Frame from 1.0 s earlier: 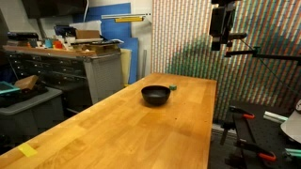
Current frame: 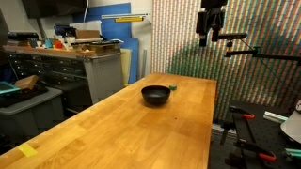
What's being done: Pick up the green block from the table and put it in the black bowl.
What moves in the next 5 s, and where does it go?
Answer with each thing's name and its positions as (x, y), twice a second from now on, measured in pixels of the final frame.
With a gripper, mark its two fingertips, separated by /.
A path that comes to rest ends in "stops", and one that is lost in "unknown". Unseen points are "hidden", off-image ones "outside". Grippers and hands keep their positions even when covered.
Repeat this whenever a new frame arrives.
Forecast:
gripper: (214, 42)/(203, 46) (200, 43)/(188, 46) (190, 50)/(178, 53) (183, 57)/(173, 60) (182, 64)/(172, 68) (181, 72)/(172, 76) (180, 76)/(171, 80) (180, 78)/(172, 83) (177, 80)/(170, 84) (177, 83)/(170, 87) (174, 86)/(171, 88)

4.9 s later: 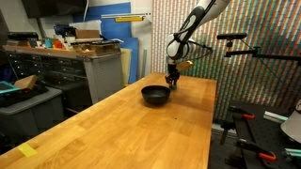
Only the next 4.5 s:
green block: (173, 87) (173, 87) (171, 81) (169, 74) (164, 70) (162, 73) (160, 77) (159, 84) (158, 91) (157, 94)
gripper: (175, 86)/(171, 88) (175, 86)/(172, 88) (173, 81)/(170, 83) (171, 73)/(168, 74) (166, 67)/(163, 69) (162, 70)/(159, 73) (161, 75)/(158, 78) (162, 82)/(160, 84) (159, 87)/(157, 90) (160, 87)/(155, 93)

